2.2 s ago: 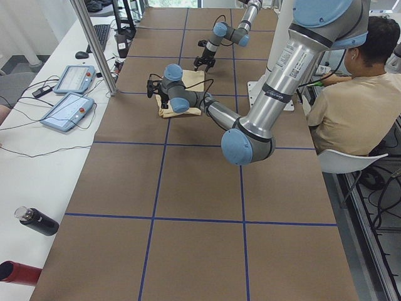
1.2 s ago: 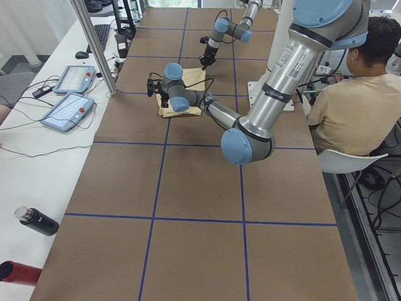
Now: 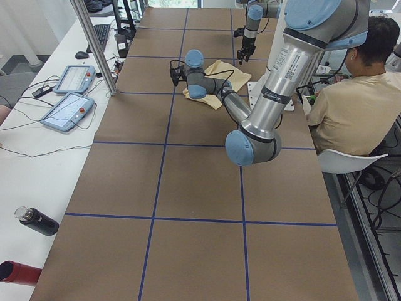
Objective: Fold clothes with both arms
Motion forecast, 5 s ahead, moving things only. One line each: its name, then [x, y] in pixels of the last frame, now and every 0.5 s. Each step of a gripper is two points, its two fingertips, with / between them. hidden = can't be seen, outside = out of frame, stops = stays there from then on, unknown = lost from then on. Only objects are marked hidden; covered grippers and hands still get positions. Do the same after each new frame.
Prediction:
pale yellow garment: [216, 83] [216, 83] [216, 83] [216, 83] [216, 83] [215, 84] [210, 86] [200, 95] [193, 100] stops
robot's left gripper: [189, 89]/[186, 81] [213, 102]/[209, 94] [222, 108]/[217, 101] [220, 109]/[216, 102] [219, 109]/[215, 102] [216, 106]/[216, 105] [196, 106]/[196, 106] [164, 108]/[164, 108] [159, 110]/[157, 101] [161, 107]/[158, 97] [161, 107]/[158, 97]
robot's right gripper: [241, 64]/[246, 62] [206, 56]/[216, 55] [186, 62]/[196, 61] [185, 63]/[195, 61] [185, 64]/[195, 63] [186, 66]/[196, 64] [187, 66]/[197, 65] [190, 69]/[199, 67] [201, 77]/[211, 76] [215, 85]/[225, 84] [218, 87]/[228, 86]

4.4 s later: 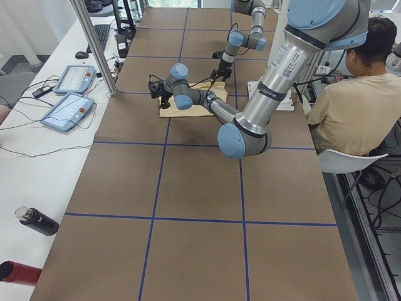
robot's left gripper: [161, 108]/[158, 98] [161, 107]/[158, 97] [161, 107]/[158, 97] [161, 107]/[158, 97] [161, 106]/[159, 95] [171, 103]/[168, 92] [203, 101]/[197, 86] [220, 103]/[214, 91] [228, 106]/[221, 95] [230, 110]/[223, 99] [230, 112]/[223, 102]

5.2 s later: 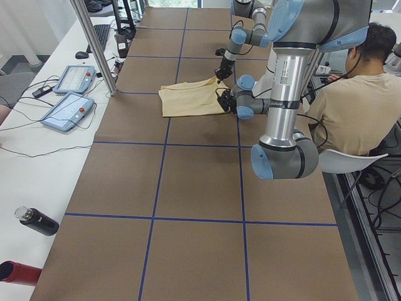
pale yellow garment: [195, 98] [195, 98] [196, 98] [197, 97] [199, 96] [206, 94] [200, 97] [194, 99] [189, 102] stops
robot's left gripper: [230, 112]/[224, 102] [231, 111]/[226, 104] [231, 110]/[228, 105] [229, 107]/[229, 107] [234, 94]/[234, 93] [227, 79]/[227, 78] [201, 96]/[200, 96] [185, 109]/[185, 108] [177, 116]/[174, 107] [174, 116]/[170, 101] [168, 132]/[171, 116]
robot's right gripper: [219, 83]/[219, 83] [219, 83]/[219, 83] [219, 83]/[219, 83] [219, 83]/[219, 83] [222, 75]/[223, 75] [215, 63]/[216, 63] [193, 77]/[193, 77] [183, 86]/[183, 86] [159, 80]/[166, 77] [156, 67]/[167, 63] [162, 52]/[169, 47]

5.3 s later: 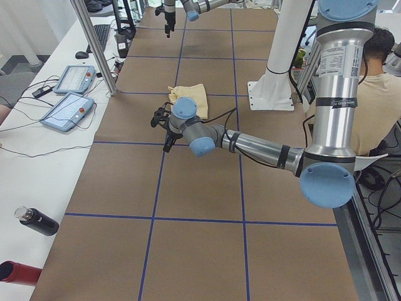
robot's left gripper: [168, 148]/[176, 133] [177, 179]/[190, 164] [173, 189]/[186, 172] [166, 187]/[176, 169] [167, 188]/[177, 169] [168, 187]/[178, 169] [178, 199]/[187, 179] [179, 203]/[186, 182] stops
robot's right gripper: [169, 38]/[173, 32] [184, 19]/[185, 14] [195, 11]/[195, 6] [202, 8]/[202, 3] [203, 7]/[202, 2] [203, 8]/[203, 3] [203, 8]/[203, 3] [204, 8]/[204, 3] [203, 6]/[204, 1] stops

